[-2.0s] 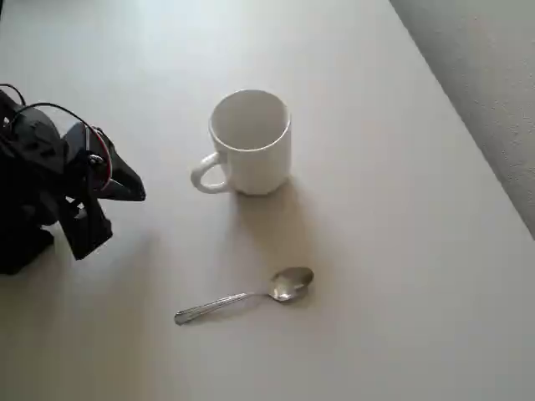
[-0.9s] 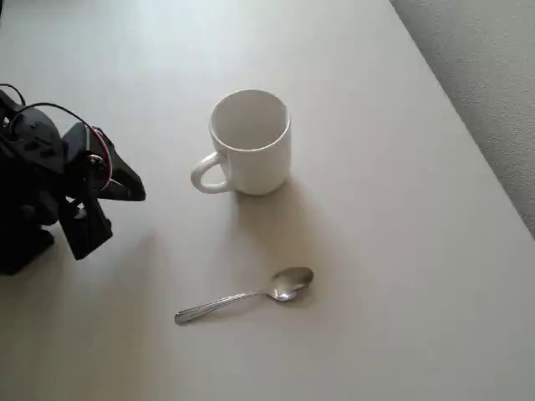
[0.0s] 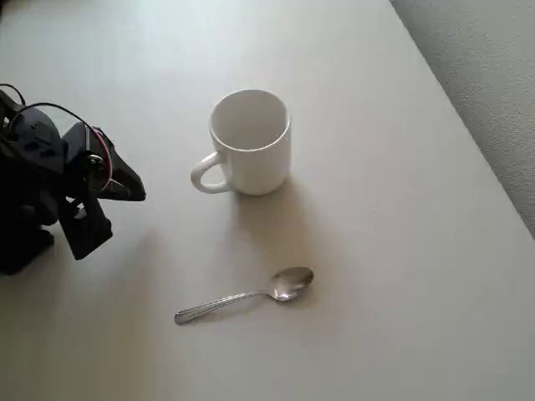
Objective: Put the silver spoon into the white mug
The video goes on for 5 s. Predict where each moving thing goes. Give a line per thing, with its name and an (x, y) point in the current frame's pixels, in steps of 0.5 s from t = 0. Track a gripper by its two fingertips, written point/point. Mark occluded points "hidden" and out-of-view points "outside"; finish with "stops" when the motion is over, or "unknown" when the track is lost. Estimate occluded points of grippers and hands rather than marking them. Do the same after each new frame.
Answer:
silver spoon: (246, 296) (246, 296) (246, 296) (246, 296) (246, 296) (245, 302) (245, 309) (244, 316) (243, 315) (242, 313) (242, 301)
gripper: (146, 200)/(146, 200) (153, 184)/(161, 176) (189, 199)/(221, 206) (230, 276)/(261, 310) (238, 299)/(267, 336) (245, 305)/(247, 308) (246, 303)/(248, 305) (251, 298)/(251, 298) (245, 294)/(284, 322) (247, 290)/(250, 293) (249, 291)/(250, 292)

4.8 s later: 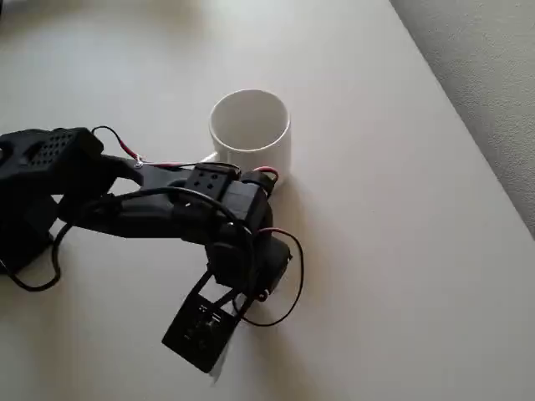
silver spoon: (242, 312) (243, 283) (233, 220) (219, 140) (236, 146) (228, 155) (228, 155) (237, 159) (246, 164) stops
white mug: (247, 143) (247, 143) (247, 143) (247, 143) (247, 143) (247, 143) (247, 143) (251, 148) (257, 155) stops
gripper: (246, 292)/(249, 294) (253, 281)/(254, 281) (241, 195)/(242, 195) (214, 113)/(215, 112) (240, 133)/(241, 133) (246, 148)/(246, 148) (246, 149)/(268, 146) (248, 159)/(274, 155) (254, 164)/(272, 161) (243, 151)/(257, 149) (242, 151)/(278, 144)

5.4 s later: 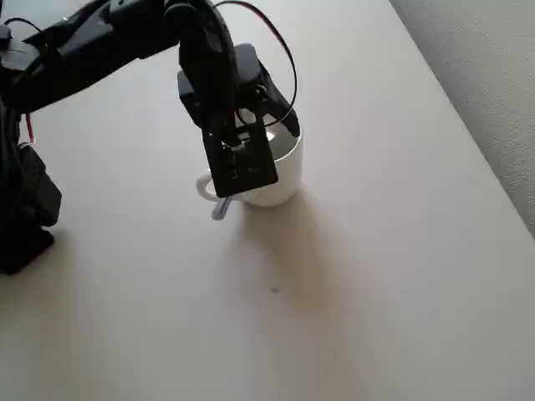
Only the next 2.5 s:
silver spoon: (249, 167) (250, 167) hidden hidden (241, 155) (241, 155)
gripper: (250, 152)/(296, 139) (243, 149)/(290, 136) (253, 155)/(301, 139) (255, 159)/(303, 144) (202, 96)/(214, 89) (128, 153)/(128, 153)

